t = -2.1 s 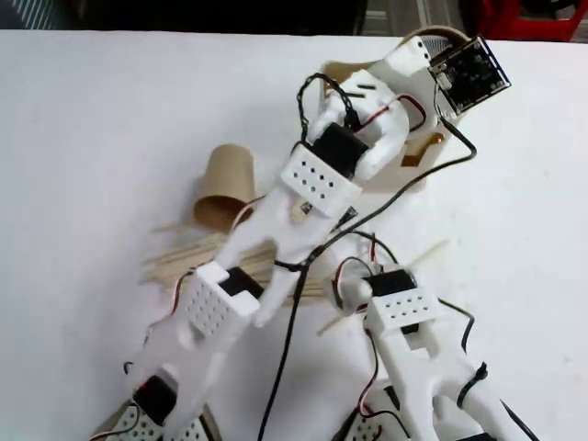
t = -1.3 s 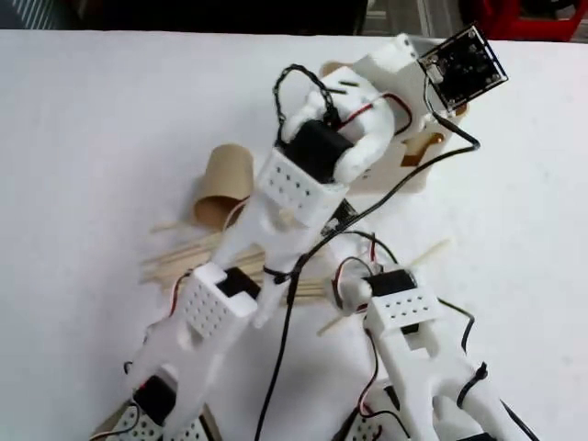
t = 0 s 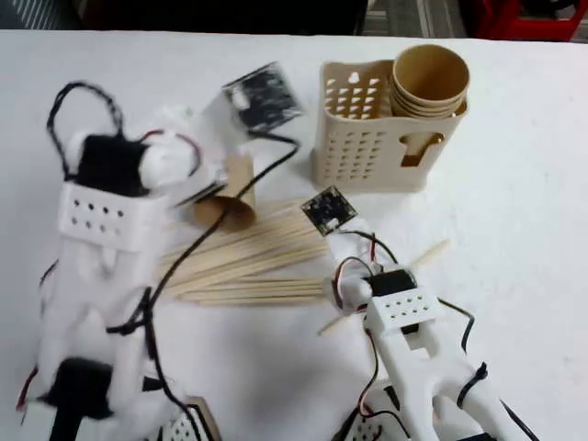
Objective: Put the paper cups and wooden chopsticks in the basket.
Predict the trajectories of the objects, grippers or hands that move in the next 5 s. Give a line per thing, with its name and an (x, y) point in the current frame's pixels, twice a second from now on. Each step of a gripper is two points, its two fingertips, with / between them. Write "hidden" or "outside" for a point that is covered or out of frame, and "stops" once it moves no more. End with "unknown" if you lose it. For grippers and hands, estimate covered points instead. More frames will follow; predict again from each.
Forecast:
brown paper cup: (225, 187) (225, 187) (225, 187) (243, 156) (261, 125) (339, 83) (412, 75) (426, 80) (437, 82) stops
left gripper: (217, 136)/(246, 161) (202, 173)/(239, 202) (208, 178)/(230, 202) (220, 151)/(237, 169) (232, 123)/(245, 136) (299, 87)/(309, 97) (377, 74)/(386, 84) (396, 79)/(405, 89) (404, 81)/(413, 90) (404, 58)/(413, 68) (412, 57)/(422, 66)

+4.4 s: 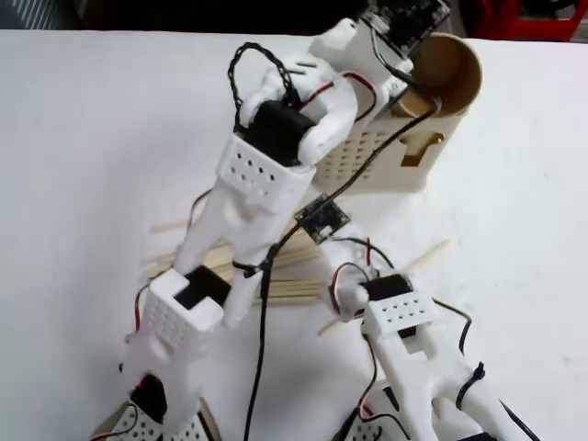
left gripper: (402, 59)/(412, 68) (411, 57)/(420, 66) (419, 55)/(428, 64) (428, 54)/(438, 63) (429, 52)/(440, 62) (428, 60)/(442, 75) (414, 59)/(435, 82) (354, 82)/(375, 108) (294, 125)/(314, 155) (278, 186)/(297, 219) (275, 221)/(290, 250)
right gripper: (332, 264)/(341, 258) (331, 264)/(340, 259) (331, 265)/(340, 259) (331, 265)/(340, 259) (331, 265)/(340, 259) (331, 265)/(340, 259) (331, 265)/(340, 259) (349, 258)/(358, 254) (377, 247)/(387, 244) (393, 239)/(403, 237) (393, 238)/(403, 236)

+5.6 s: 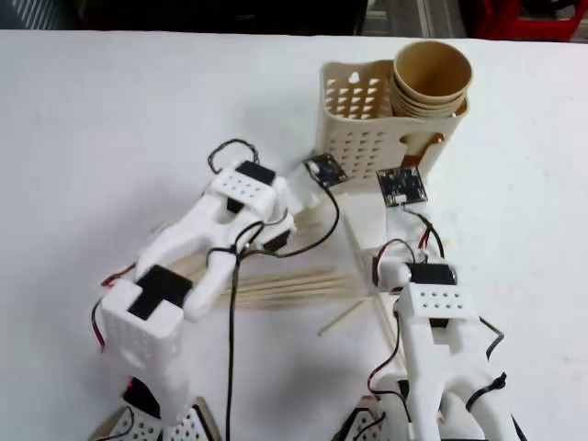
wooden chopstick: (237, 248) (245, 236) (258, 212) (278, 183) (303, 149) (341, 96) (360, 57) (366, 56) (370, 72) (374, 88) (375, 90)
wooden chopstick: (239, 253) (246, 241) (258, 217) (274, 191) hidden hidden (271, 292) (268, 293) (262, 293) (257, 294) (256, 294)
wooden chopstick: (239, 257) (242, 251) (248, 242) (255, 249) (255, 269) stops
left gripper: (279, 230)/(287, 244) (287, 217)/(292, 226) (294, 188)/(299, 194) (304, 154)/(310, 161) (326, 120)/(332, 126) (358, 72)/(364, 78) (380, 26)/(389, 31) (374, 23)/(386, 30) (356, 42)/(372, 54) (339, 60)/(358, 78) (302, 101)/(321, 124)

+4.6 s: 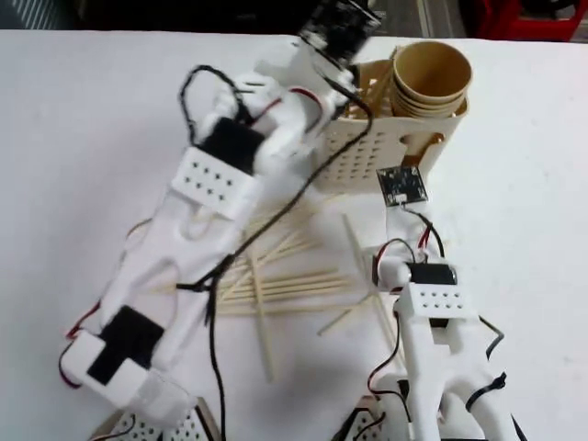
wooden chopstick: (256, 294) (256, 294) (256, 294) (256, 294) (256, 296) (254, 301) (259, 307) (258, 305) (234, 303) (240, 306) (239, 306)
wooden chopstick: (253, 270) (253, 270) (253, 270) (253, 270) (253, 255) (253, 235) (268, 220) (311, 156) (386, 60) (384, 38) (374, 67)
left gripper: (336, 62)/(356, 81) (296, 107)/(316, 131) (280, 157)/(298, 185) (279, 211)/(295, 243) (284, 216)/(294, 238) (288, 222)/(293, 230) (301, 202)/(306, 209) (336, 129)/(342, 135) (397, 51)/(403, 57) (403, 18)/(411, 26) (376, 45)/(391, 58)

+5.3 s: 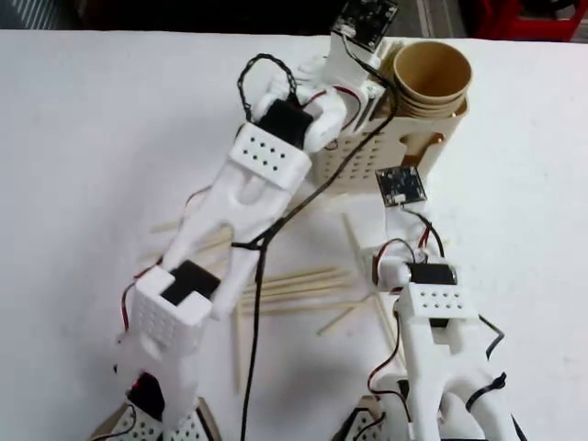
wooden chopstick: (238, 306) (238, 306) (238, 306) (238, 306) (236, 306) (224, 307) (214, 308) (211, 308) (213, 307) (213, 308) (204, 316)
wooden chopstick: (228, 235) (228, 235) (228, 235) (228, 235) (228, 235) (228, 235) (228, 235) (228, 235) (230, 235) (237, 232) (246, 219)
left gripper: (360, 61)/(379, 77) (330, 82)/(351, 104) (296, 125)/(316, 152) (279, 178)/(296, 207) (267, 205)/(282, 235) (269, 213)/(283, 241) (269, 217)/(281, 245) (259, 210)/(271, 243) (267, 216)/(275, 240) (283, 219)/(288, 227) (294, 204)/(299, 210)

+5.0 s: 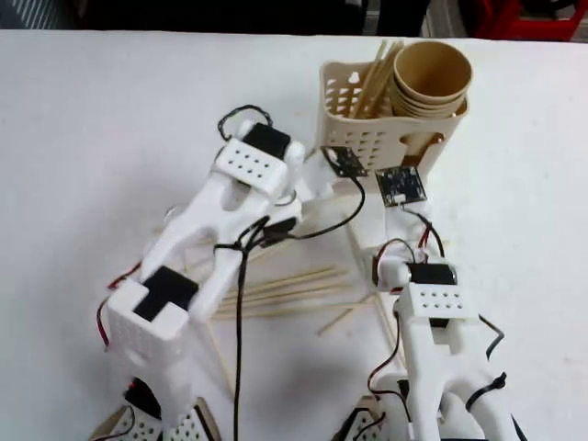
wooden chopstick: (204, 316) (203, 313) (205, 309) (211, 304) stops
wooden chopstick: (246, 219) (266, 165) (280, 124) hidden (384, 72) (380, 121) (386, 127) stops
left gripper: (294, 204)/(299, 210) (310, 139)/(315, 145) (345, 73)/(351, 79) (404, 29)/(411, 36) (380, 60)/(390, 69) (344, 68)/(366, 87) (275, 59)/(296, 79) (180, 77)/(204, 97) (146, 137)/(171, 154) (127, 208)/(154, 219) (112, 265)/(140, 273)
right gripper: (393, 238)/(403, 236) (393, 238)/(403, 236) (393, 238)/(403, 236) (393, 238)/(403, 236) (393, 238)/(403, 236) (393, 238)/(403, 236) (393, 238)/(403, 236) (393, 238)/(403, 236) (355, 256)/(365, 247) (308, 278)/(317, 261) (265, 295)/(275, 269)

